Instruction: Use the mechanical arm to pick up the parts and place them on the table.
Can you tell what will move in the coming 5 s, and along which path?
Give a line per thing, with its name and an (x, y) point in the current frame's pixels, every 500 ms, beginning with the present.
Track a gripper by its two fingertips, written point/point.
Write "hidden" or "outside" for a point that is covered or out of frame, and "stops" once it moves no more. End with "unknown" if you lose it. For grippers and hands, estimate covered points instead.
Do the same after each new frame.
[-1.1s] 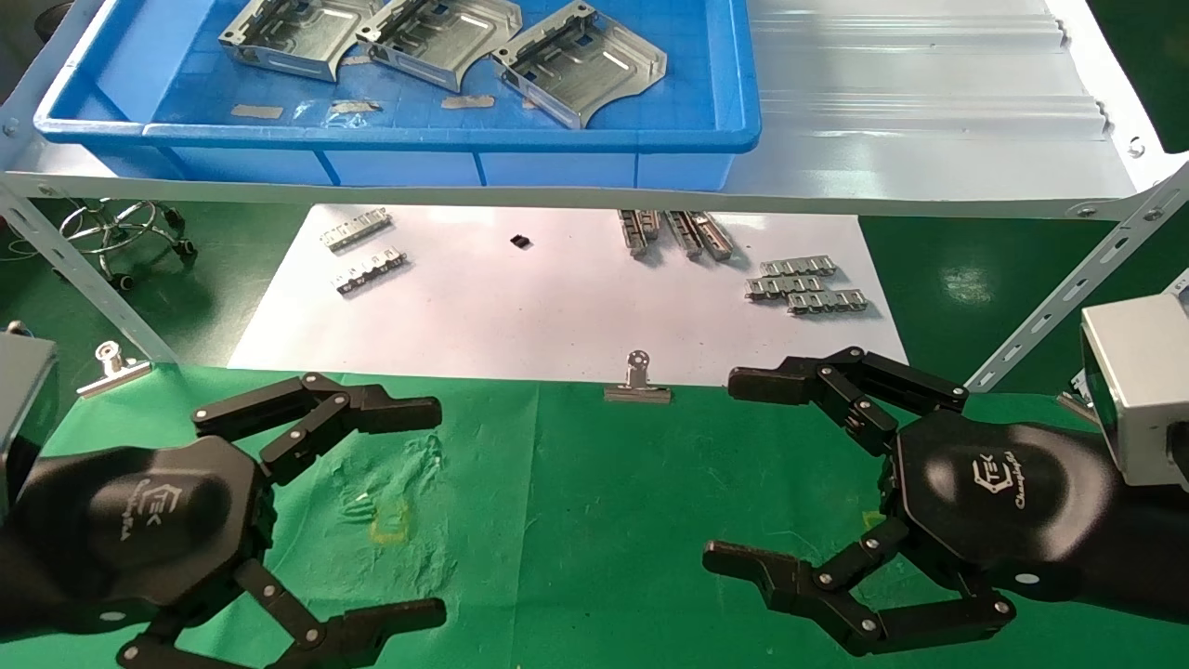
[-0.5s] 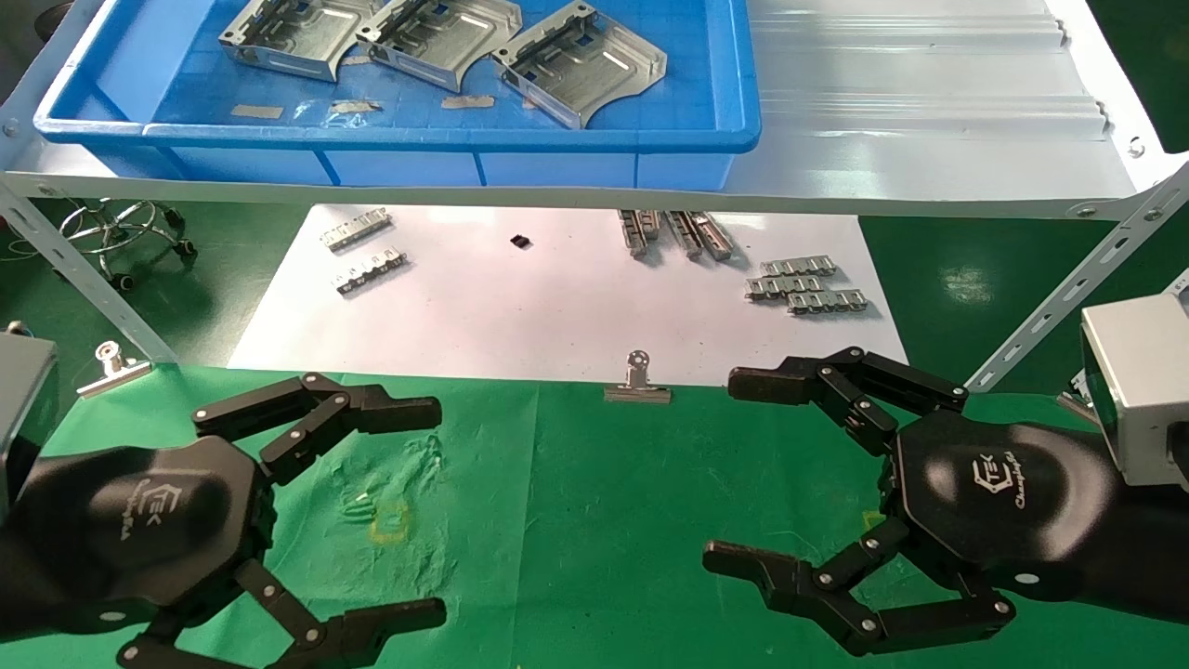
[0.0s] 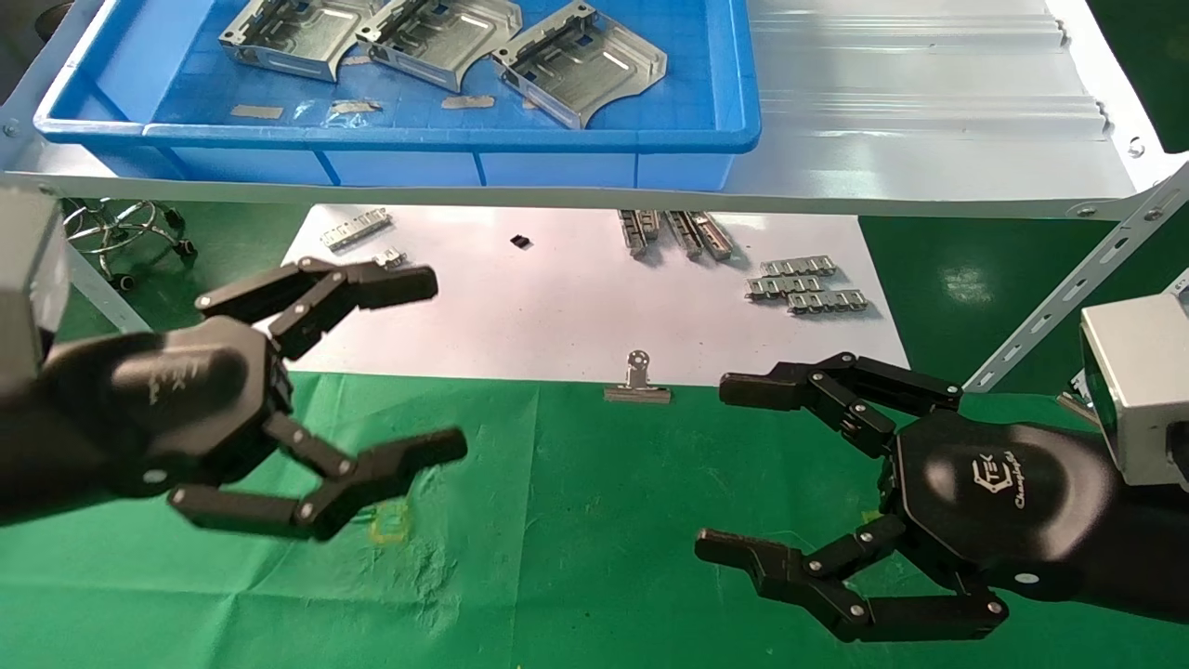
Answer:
stamped metal bracket: (440, 35) (440, 35) (440, 35) (440, 35) (440, 35) (438, 27) (437, 18) (438, 11) (438, 3) (427, 124) (403, 366)
left gripper: (435, 282)/(464, 442) (411, 72)/(476, 149) (393, 1)/(461, 42) (385, 0)/(424, 4) (394, 0)/(419, 16) (403, 2)/(416, 17) (412, 3)/(420, 13) (422, 2)/(429, 7) (431, 0)/(438, 1) (439, 57)/(451, 70) (427, 290)/(435, 310)
right gripper: (721, 388)/(697, 544) (699, 411)/(683, 507) (687, 439)/(681, 471) (687, 448)/(684, 461) stops

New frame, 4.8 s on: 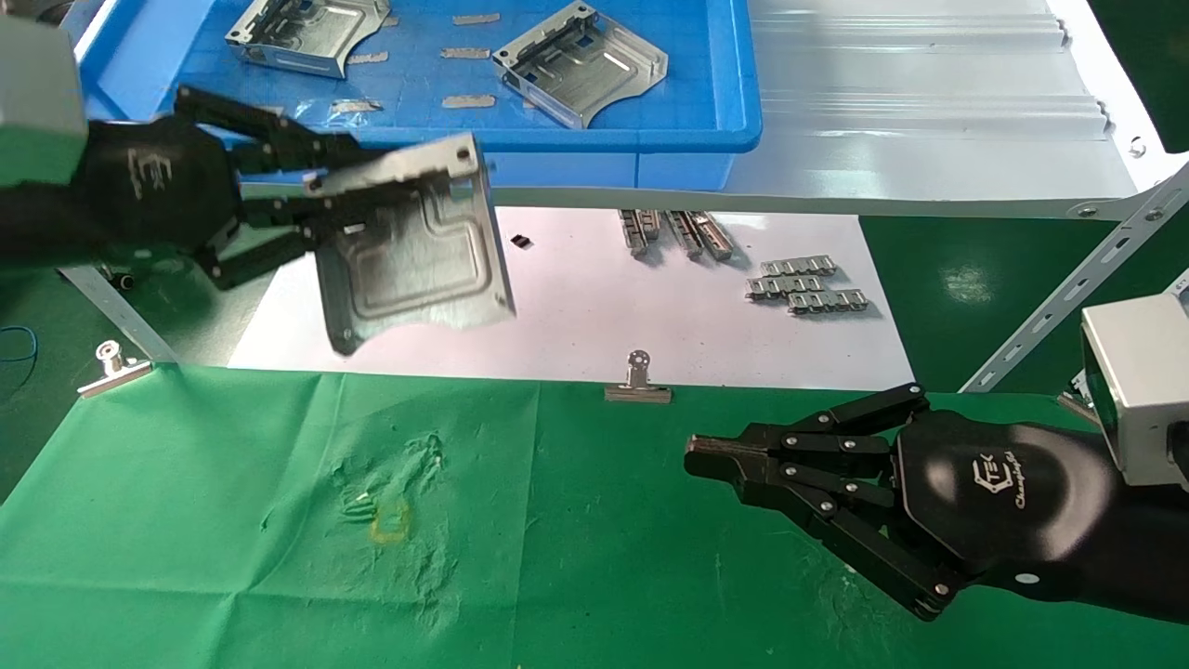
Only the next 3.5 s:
stamped metal bracket: (411, 242) (392, 554) (388, 571) (388, 539) stops
left gripper: (435, 165)/(450, 180) (416, 478)/(414, 505) (409, 504)/(407, 530) (403, 476)/(403, 498) (396, 455)/(396, 494) (408, 431)/(413, 502) (421, 406)/(430, 510) (433, 381)/(448, 518)
right gripper: (687, 448)/(684, 461) (687, 448)/(684, 461) (687, 448)/(684, 461) (687, 448)/(684, 461) (687, 448)/(684, 461) (696, 430)/(686, 485) (705, 412)/(689, 509) (713, 394)/(691, 533)

